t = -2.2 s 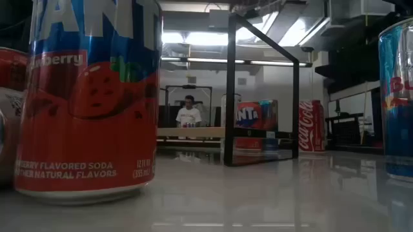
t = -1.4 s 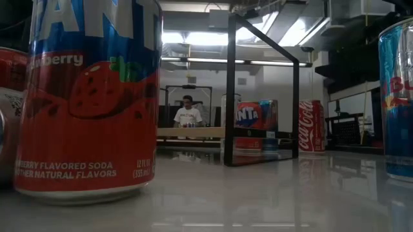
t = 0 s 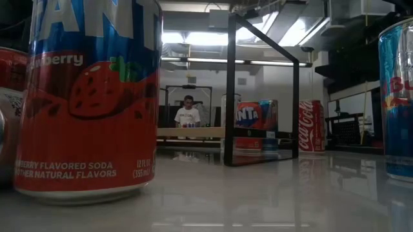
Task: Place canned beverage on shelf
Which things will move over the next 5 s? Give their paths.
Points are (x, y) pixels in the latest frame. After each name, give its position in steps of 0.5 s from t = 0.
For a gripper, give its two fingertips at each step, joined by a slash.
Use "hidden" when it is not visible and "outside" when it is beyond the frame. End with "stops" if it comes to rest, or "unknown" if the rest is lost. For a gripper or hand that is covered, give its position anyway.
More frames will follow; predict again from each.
robot's right gripper: (328, 60)/(314, 73) (331, 55)/(314, 74) (335, 7)/(318, 38) (316, 1)/(313, 26) (293, 47)/(303, 55) (296, 79)/(308, 81) (295, 97)/(306, 95) (296, 109)/(305, 104) stops

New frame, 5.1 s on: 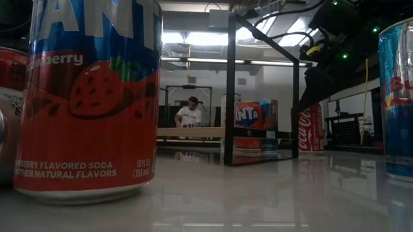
red Coca-Cola can: (310, 127) (297, 119) (283, 100) (268, 81) (259, 73) (255, 69) (255, 66) (255, 76) (254, 86) (250, 92) (248, 95)
robot's left gripper: (115, 73)/(107, 62) (115, 75)/(110, 64) (115, 75)/(110, 64) (115, 75)/(110, 64) (115, 75)/(110, 64) (115, 75)/(110, 64) (115, 75)/(110, 64) (116, 74)/(111, 63) (117, 58)/(113, 45) (123, 57)/(120, 43) (143, 52)/(141, 39)
robot's right gripper: (296, 109)/(303, 107) (287, 97)/(296, 96) (276, 65)/(285, 69) (266, 51)/(275, 58) (253, 50)/(262, 59) (250, 44)/(259, 55) (256, 30)/(265, 40) (248, 53)/(259, 59) (247, 56)/(256, 63) (242, 67)/(251, 73) (241, 71)/(250, 78)

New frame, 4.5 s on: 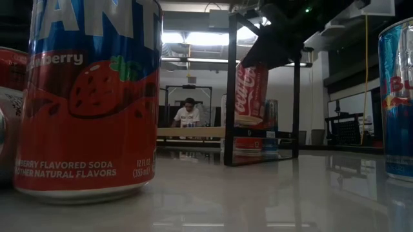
robot's left gripper: (123, 57)/(120, 43) (143, 52)/(141, 39) (170, 60)/(172, 49) (180, 69)/(182, 60) (180, 69)/(182, 60) (179, 69)/(182, 60) (187, 52)/(189, 40) (221, 74)/(225, 67) (220, 94)/(226, 90) (218, 95)/(224, 92) (216, 96)/(223, 93)
robot's right gripper: (242, 67)/(251, 73) (241, 71)/(250, 78) (240, 72)/(250, 76) (240, 71)/(249, 76) (240, 71)/(249, 76) (238, 69)/(249, 77) (241, 49)/(249, 55) (261, 66)/(268, 63) (257, 77)/(264, 76) (252, 84)/(258, 83) (254, 84)/(259, 84)

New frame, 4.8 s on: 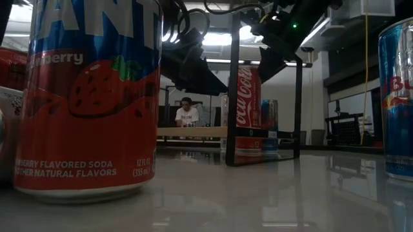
red Coca-Cola can: (245, 97) (245, 97) (245, 97) (247, 97) (249, 97) (250, 97) (250, 97) (254, 97) (257, 97) stops
robot's left gripper: (217, 95)/(224, 93) (216, 96)/(223, 93) (212, 96)/(221, 96) (218, 90)/(226, 87) (214, 90)/(223, 89) (217, 99)/(226, 98) (220, 107)/(229, 106) (222, 102)/(232, 101) (227, 95)/(236, 91) (228, 92)/(237, 89) (217, 74)/(225, 72)
robot's right gripper: (252, 84)/(258, 83) (255, 82)/(260, 80) (255, 68)/(262, 65) (253, 65)/(260, 63) (253, 65)/(260, 64) (254, 66)/(261, 65) (255, 76)/(260, 76) (264, 79)/(266, 79) (265, 78)/(267, 77) (257, 58)/(260, 59) (254, 19)/(253, 30)

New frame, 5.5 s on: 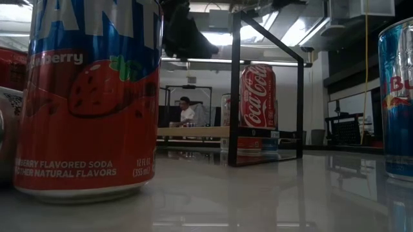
robot's left gripper: (210, 59)/(216, 54) (211, 56)/(217, 51) (212, 56)/(217, 50) (209, 63)/(214, 59) stops
robot's right gripper: outside/(275, 5) outside outside outside outside outside outside outside outside outside outside

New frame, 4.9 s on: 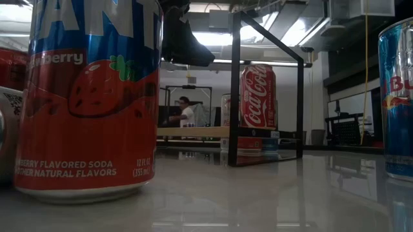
red Coca-Cola can with black lettering: hidden hidden hidden hidden hidden hidden hidden (206, 46) (205, 61) (204, 76) (203, 90)
robot's left gripper: (207, 66)/(212, 62) (207, 66)/(212, 62) (206, 66)/(212, 63) (202, 54)/(207, 48) (182, 45)/(185, 39) (177, 45)/(179, 39) (167, 60)/(168, 57) (158, 76)/(161, 72) (152, 86)/(156, 82) (152, 83)/(153, 78) (146, 76)/(141, 67)
robot's right gripper: outside outside outside outside outside outside outside/(210, 1) (202, 31)/(206, 45) (201, 67)/(203, 76) (200, 73)/(202, 83) (199, 74)/(201, 84)

